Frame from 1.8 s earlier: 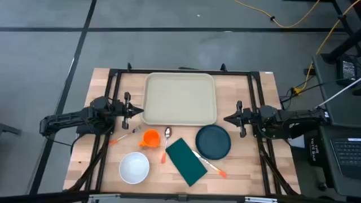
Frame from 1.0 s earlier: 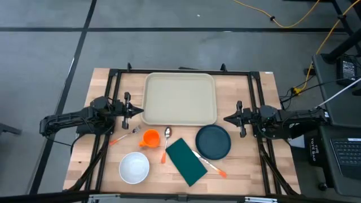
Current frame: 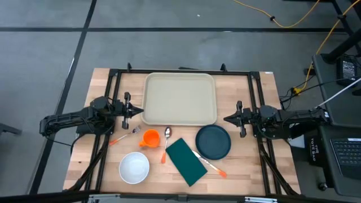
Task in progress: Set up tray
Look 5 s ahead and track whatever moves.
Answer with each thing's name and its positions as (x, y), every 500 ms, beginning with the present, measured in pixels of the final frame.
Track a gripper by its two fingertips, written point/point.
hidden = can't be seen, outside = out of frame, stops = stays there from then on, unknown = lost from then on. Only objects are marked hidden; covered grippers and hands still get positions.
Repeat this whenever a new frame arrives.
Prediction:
robot's left gripper: (144, 111)/(144, 111) (144, 111)/(144, 111) (144, 111)/(144, 111) (144, 111)/(144, 111) (144, 111)/(144, 111) (144, 111)/(144, 111) (144, 111)/(144, 111) (144, 110)/(144, 110) (144, 110)/(144, 110) (146, 116)/(146, 116) (145, 127)/(145, 127)
robot's right gripper: (224, 120)/(224, 119) (224, 120)/(224, 119) (224, 120)/(224, 119) (224, 120)/(224, 119) (224, 120)/(224, 119) (224, 120)/(224, 119) (224, 120)/(224, 119) (224, 114)/(224, 113) (223, 111)/(223, 111) (221, 108)/(221, 107) (221, 106)/(221, 106)

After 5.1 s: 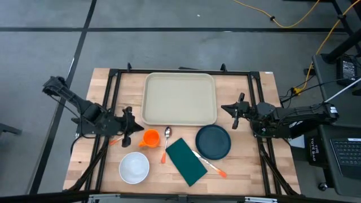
robot's left gripper: (144, 130)/(144, 130) (143, 140)/(143, 140) (140, 145)/(140, 145) (141, 142)/(141, 143) (141, 139)/(142, 140) (140, 136)/(142, 143) stops

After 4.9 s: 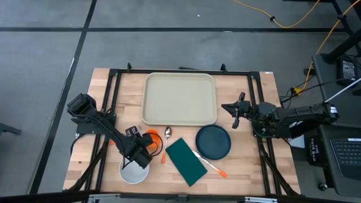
orange mug: (151, 139) (151, 139) (151, 140) (151, 137) (155, 128) (159, 111) (164, 93) (163, 85) (161, 80) (158, 78) (158, 78)
robot's left gripper: (140, 139)/(143, 146) (141, 141)/(142, 144) (141, 142)/(141, 143) (141, 140)/(141, 142) (144, 130)/(145, 131) (152, 119)/(152, 120) (154, 94)/(155, 95) (152, 83)/(152, 85) (149, 80)/(149, 81) stops
robot's right gripper: (221, 106)/(222, 105) (221, 106)/(222, 105) (221, 106)/(222, 105) (221, 106)/(222, 105) (221, 106)/(222, 105) (221, 106)/(222, 105) (222, 103)/(222, 103) (223, 101)/(223, 100) (225, 96)/(225, 95) (226, 93)/(226, 92) (226, 93)/(226, 92)

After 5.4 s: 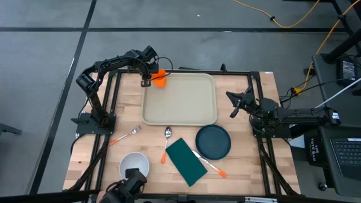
robot's left gripper: (150, 77)/(150, 79) (150, 77)/(150, 78) (151, 77)/(151, 78) (151, 77)/(151, 79) (150, 77)/(150, 78) (150, 76)/(150, 79) (150, 75)/(150, 79) (150, 74)/(150, 78) (149, 69)/(150, 73) (154, 75)/(155, 78) (159, 89)/(159, 89)

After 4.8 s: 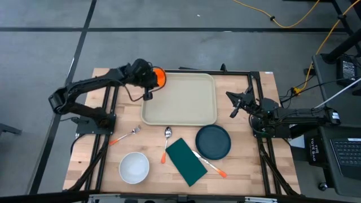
robot's left gripper: (159, 86)/(159, 86) (156, 94)/(156, 94) (155, 99)/(155, 99) (156, 102)/(156, 102) (156, 105)/(156, 105) stops
robot's right gripper: (226, 93)/(226, 92) (226, 93)/(226, 93) (225, 94)/(226, 93) (225, 94)/(226, 93) (222, 102)/(222, 101) (219, 103)/(219, 103) (220, 111)/(220, 111) (226, 127)/(226, 126) (232, 132)/(234, 131) (228, 137)/(233, 134) (226, 139)/(231, 136)

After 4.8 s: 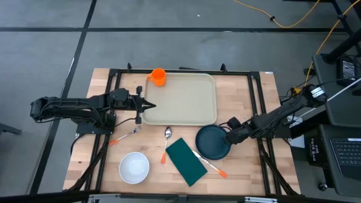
dark blue plate: (213, 142) (214, 144) (214, 146) (214, 141) (213, 133) (212, 126) (210, 123) (207, 121) stops
robot's left gripper: (156, 106)/(156, 106) (156, 106)/(156, 106) (156, 106)/(156, 106) (156, 106)/(156, 106) (156, 105)/(156, 105) (163, 104)/(163, 109) (177, 109)/(176, 114) (187, 119)/(185, 123) (192, 124)/(188, 128) (192, 125)/(189, 127) (190, 128)/(190, 128)
robot's right gripper: (225, 139)/(230, 136) (226, 138)/(231, 136) (226, 139)/(226, 139) (225, 136)/(225, 135) (228, 123)/(228, 123) (226, 118)/(227, 118) (224, 115)/(224, 115) (222, 113)/(222, 113) (220, 113)/(220, 113) stops

